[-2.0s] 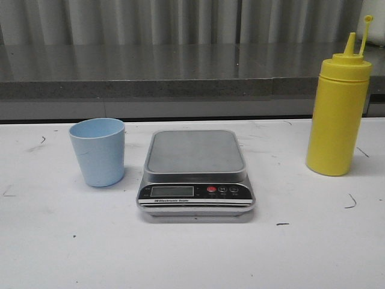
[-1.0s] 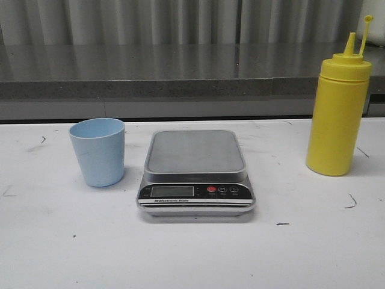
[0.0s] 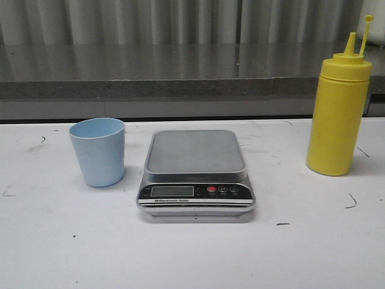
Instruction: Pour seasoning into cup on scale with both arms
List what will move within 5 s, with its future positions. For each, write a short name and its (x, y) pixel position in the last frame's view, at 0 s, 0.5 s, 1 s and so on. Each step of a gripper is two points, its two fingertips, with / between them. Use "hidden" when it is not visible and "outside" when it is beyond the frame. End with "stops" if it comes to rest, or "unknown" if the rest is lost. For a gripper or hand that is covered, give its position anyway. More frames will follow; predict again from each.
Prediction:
light blue plastic cup: (98, 152) (98, 152) (98, 152) (98, 152) (98, 152) (98, 152) (95, 151) (157, 75) (196, 93) (194, 122) (194, 122)
robot's left gripper: outside outside outside outside/(22, 70) (54, 121)/(88, 122) (74, 155)/(97, 156) (88, 153)/(90, 153) (145, 80)/(147, 80) (188, 103)/(190, 103) (186, 124)/(188, 124) (174, 111)/(195, 114)

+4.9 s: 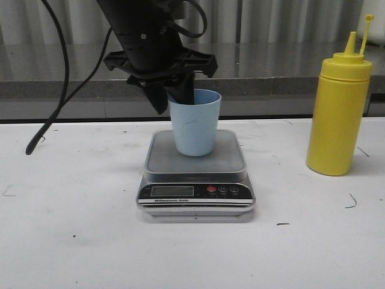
robot's left gripper: (177, 121)/(196, 124) (136, 21)/(160, 22) outside outside outside stops
robot's right gripper: outside outside outside outside outside outside outside (384, 119)/outside (354, 144)/outside (340, 152)/outside (326, 133)/(370, 133)

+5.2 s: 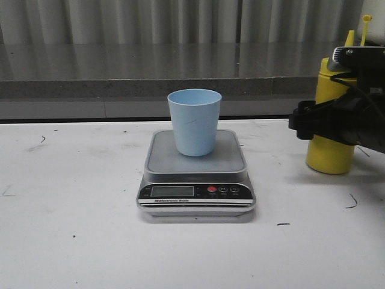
yellow squeeze bottle: (337, 109) (335, 106) (338, 55) (330, 32) (294, 37) (274, 20) (263, 17) (272, 13) (314, 1) (355, 12) (356, 54)
robot's right gripper: (318, 133)/(360, 135) (322, 133)/(355, 134) (324, 93)/(357, 81) (330, 79)/(347, 53) (311, 85)/(306, 53) (295, 49)/(276, 21) (285, 49)/(266, 21) (284, 55)/(273, 24) (313, 18)/outside (347, 53)/(383, 33) (344, 94)/(373, 87)

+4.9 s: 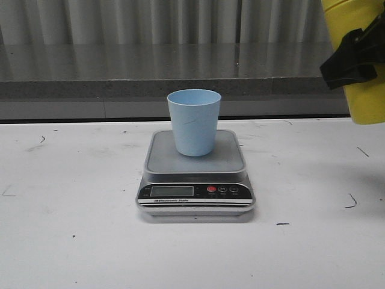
yellow squeeze bottle: (363, 52) (331, 64) (328, 88) (327, 97) (329, 104) (332, 107) (334, 108) stops
robot's right gripper: (347, 90)/(377, 82) (315, 98)/(341, 92) (312, 119)/(338, 116) (313, 120)/(339, 116) (311, 132)/(343, 126) (318, 150)/(353, 145) (365, 171)/outside outside (375, 141)/outside (378, 148)/outside outside

